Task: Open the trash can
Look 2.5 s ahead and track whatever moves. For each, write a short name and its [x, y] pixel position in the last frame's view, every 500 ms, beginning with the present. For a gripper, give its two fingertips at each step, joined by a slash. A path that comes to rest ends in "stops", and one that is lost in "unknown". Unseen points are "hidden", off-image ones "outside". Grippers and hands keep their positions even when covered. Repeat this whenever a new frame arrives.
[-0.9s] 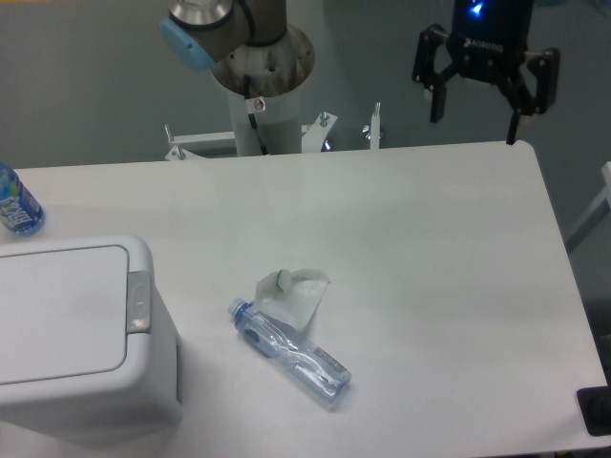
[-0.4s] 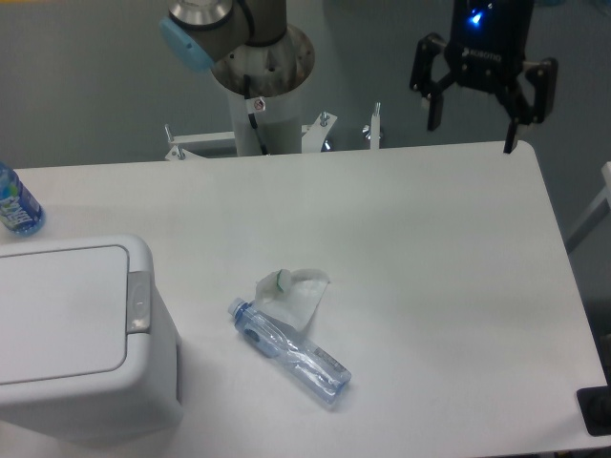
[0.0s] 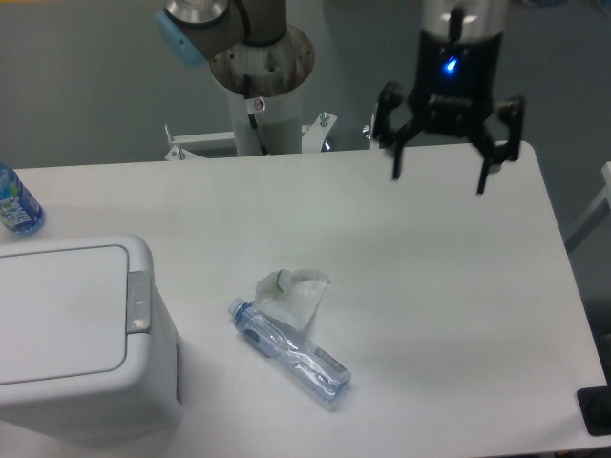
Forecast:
white trash can lid: [62, 314] [62, 314] [62, 314] [62, 314] [58, 308] [50, 298]
gripper: [482, 188]/[404, 177] [353, 255]/[276, 246] [253, 307]/[175, 296] [235, 314]/[158, 301] [222, 317]/[147, 304] [222, 318]/[147, 305]

